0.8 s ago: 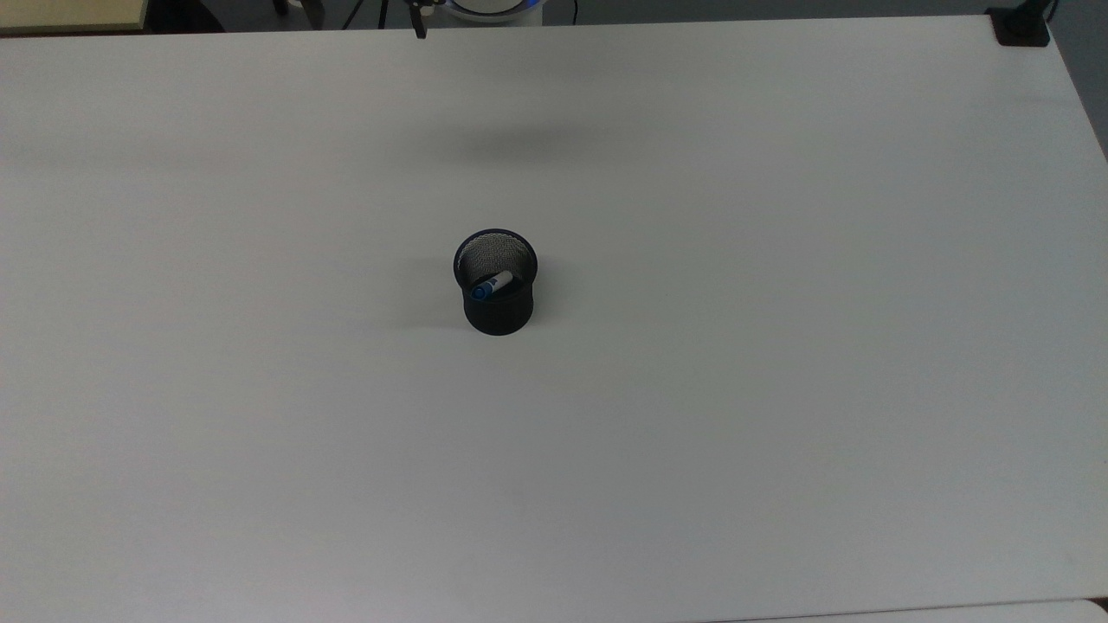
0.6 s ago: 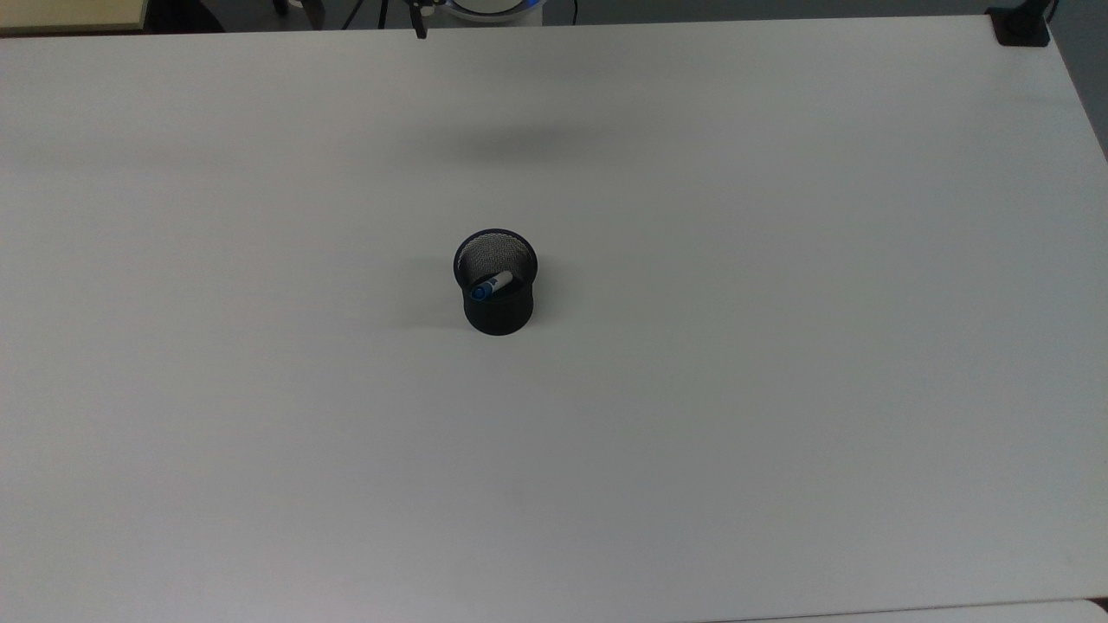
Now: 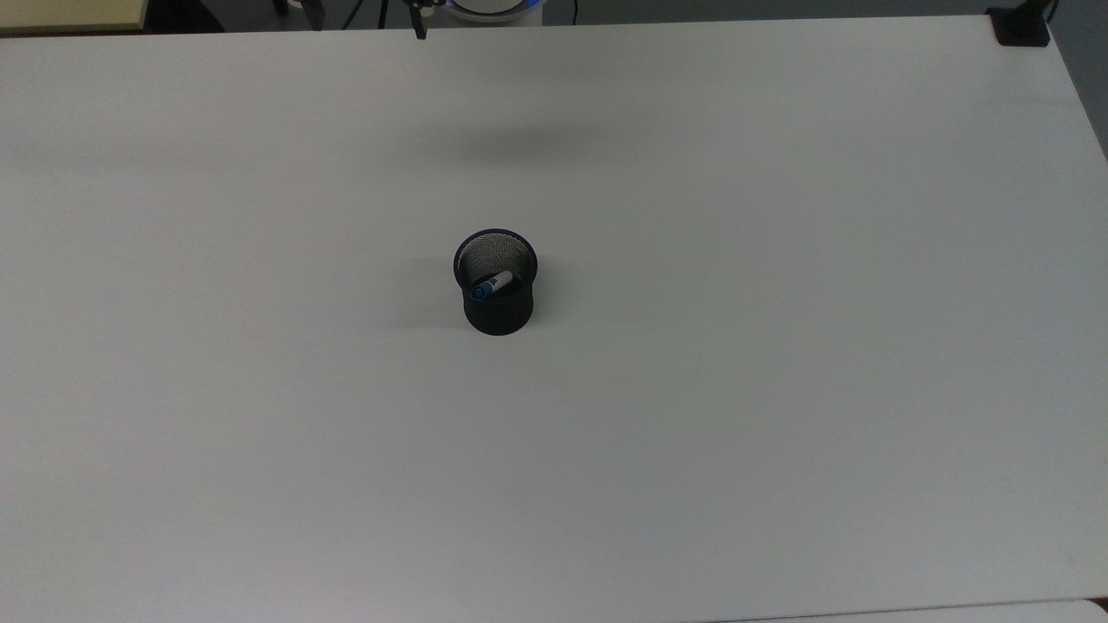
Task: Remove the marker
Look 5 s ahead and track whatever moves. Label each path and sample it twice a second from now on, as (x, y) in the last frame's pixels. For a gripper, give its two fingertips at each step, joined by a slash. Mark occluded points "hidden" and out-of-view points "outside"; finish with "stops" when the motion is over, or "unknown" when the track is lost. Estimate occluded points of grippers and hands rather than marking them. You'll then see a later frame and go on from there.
white marker with blue cap: (497, 284) (497, 284) (497, 284) (497, 284) (497, 284) (492, 283) (487, 281) (485, 278) (458, 255) (435, 210) (455, 92)
gripper: (328, 30)/(421, 37) (328, 42)/(422, 49) (330, 70)/(423, 76) (395, 165)/(483, 176) (435, 231)/(518, 242) (451, 276)/(528, 295) (464, 287)/(513, 300) (477, 293)/(496, 298) (452, 276)/(470, 281) (418, 218)/(436, 223) (458, 104)/(477, 104)

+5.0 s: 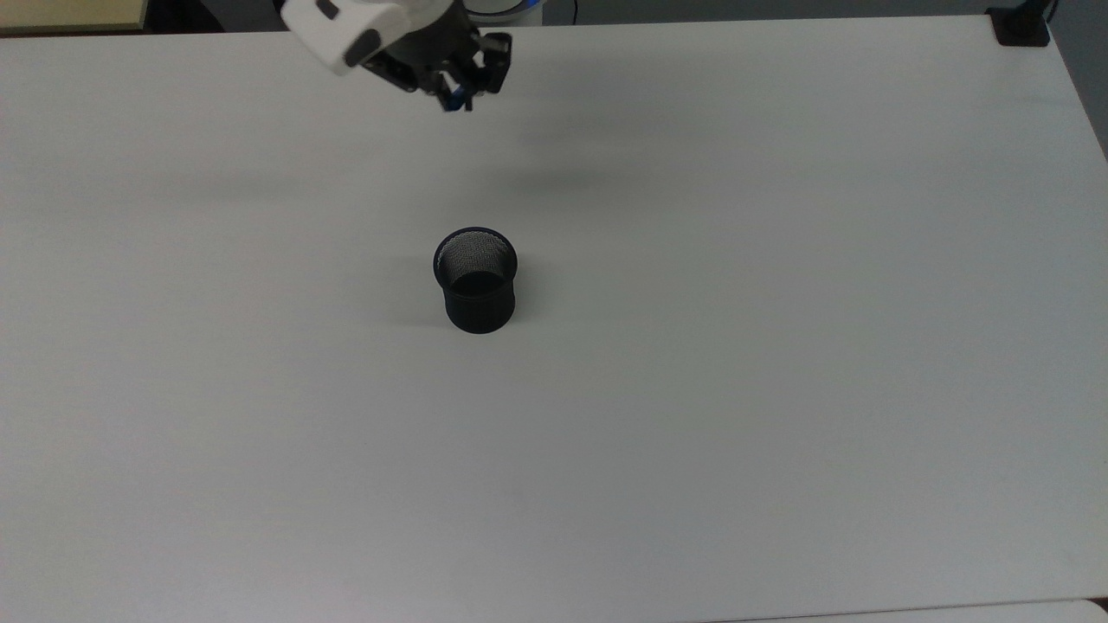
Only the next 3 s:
white marker with blue cap: (455, 92) hidden (559, 199) stops
gripper: (454, 108)/(473, 108) (532, 133)/(549, 131) (553, 176)/(571, 174) (555, 200)/(575, 197) (502, 181)/(578, 176) (395, 96)/(486, 100) (373, 87)/(462, 108)

